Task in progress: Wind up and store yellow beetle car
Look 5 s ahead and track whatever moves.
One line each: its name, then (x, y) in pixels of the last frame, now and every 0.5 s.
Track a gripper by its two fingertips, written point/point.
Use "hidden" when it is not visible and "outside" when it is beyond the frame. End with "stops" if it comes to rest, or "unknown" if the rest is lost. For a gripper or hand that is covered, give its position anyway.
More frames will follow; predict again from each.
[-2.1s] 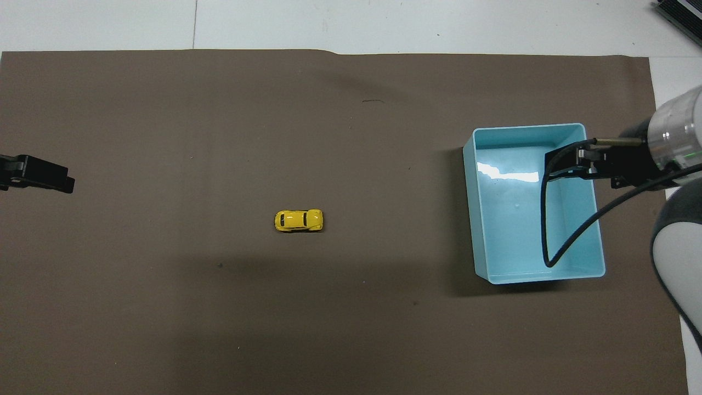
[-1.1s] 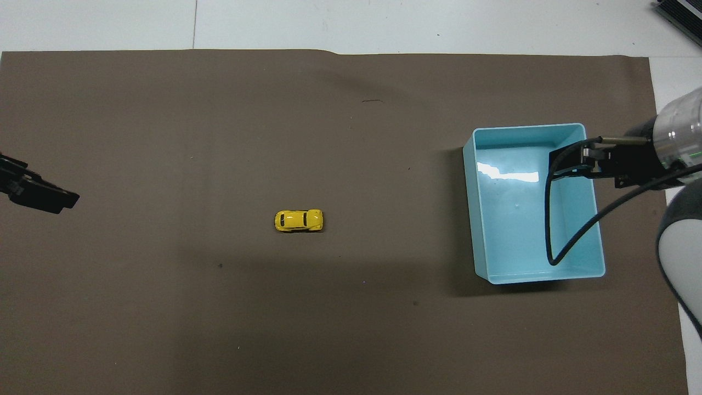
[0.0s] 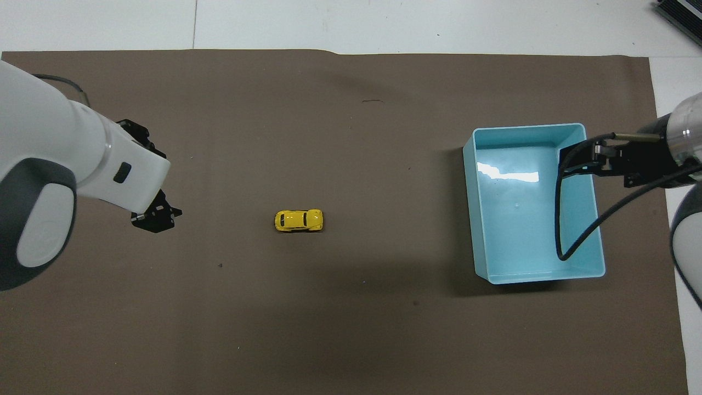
yellow beetle toy car: (298, 221) (298, 221) (298, 221) (299, 221) (300, 220) (303, 218) (296, 218) (271, 216) (241, 214) (238, 213) (281, 214)
robot's left gripper: (191, 212)/(179, 164) (249, 214)/(243, 172) (279, 222)/(274, 183) (292, 230)/(289, 193) (297, 225)/(295, 207) (302, 228)/(300, 210) (289, 226)/(288, 208) (263, 224)/(263, 206) (237, 220)/(237, 203) (225, 225)/(225, 199) (214, 213)/(202, 176)

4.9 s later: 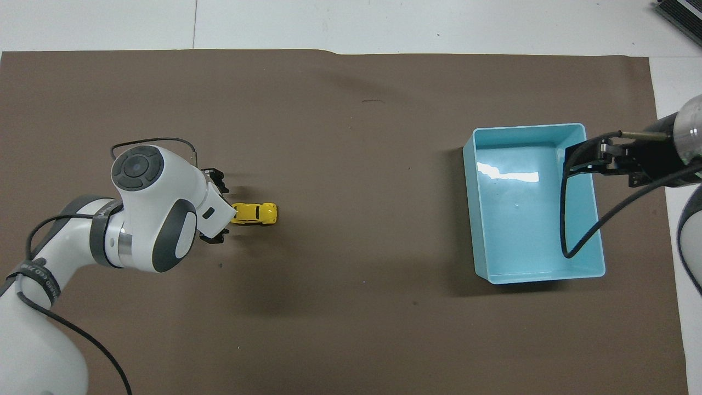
yellow beetle toy car: (253, 214) (346, 213) (416, 209) (444, 207) stops
robot's left gripper: (217, 221)/(213, 183) (201, 186)/(166, 164) (149, 168)/(103, 165) (98, 175)/(42, 171) (95, 174)/(39, 171) (95, 174)/(38, 171) (95, 174)/(38, 171) (76, 173)/(19, 173) stops
robot's right gripper: (631, 180)/(570, 170) (632, 177)/(570, 172) (630, 171)/(570, 180) (615, 173)/(572, 211) (553, 169)/(539, 223) (513, 168)/(507, 220) (476, 177)/(474, 222) (467, 175)/(465, 218) (456, 176)/(456, 215) (453, 181)/(453, 218) (453, 190)/(453, 217)

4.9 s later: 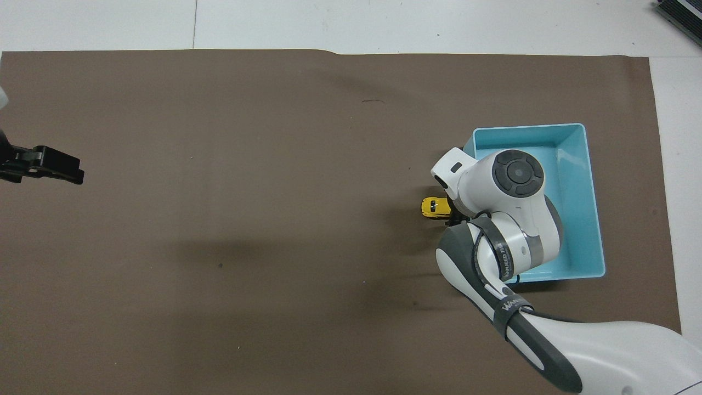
yellow beetle toy car: (445, 207) (438, 205) (430, 195) (449, 193) (479, 194) (522, 198) (521, 203) (522, 211) (517, 218) stops
robot's right gripper: (453, 188)/(454, 219) (448, 194)/(448, 211) (436, 182)/(436, 200) (457, 180)/(457, 200) (498, 179)/(500, 199) (529, 185)/(531, 205) (529, 191)/(530, 210) (529, 201)/(530, 219) (525, 203)/(526, 221) (527, 188)/(529, 227) (550, 167)/(545, 210)

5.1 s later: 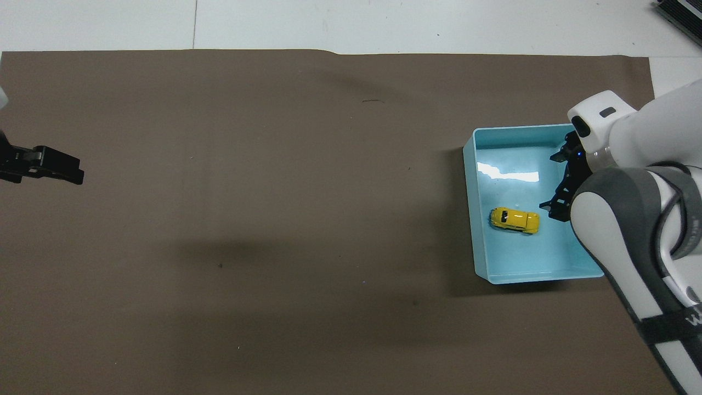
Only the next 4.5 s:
robot's right gripper: (557, 162)/(547, 205) (580, 154)/(548, 193) (594, 164)/(542, 182) (606, 164)/(550, 175) (605, 185)/(542, 182) (611, 184)/(549, 180) (615, 183)/(553, 179) (649, 175)/(588, 173) (650, 172)/(588, 171) (661, 171)/(597, 170)

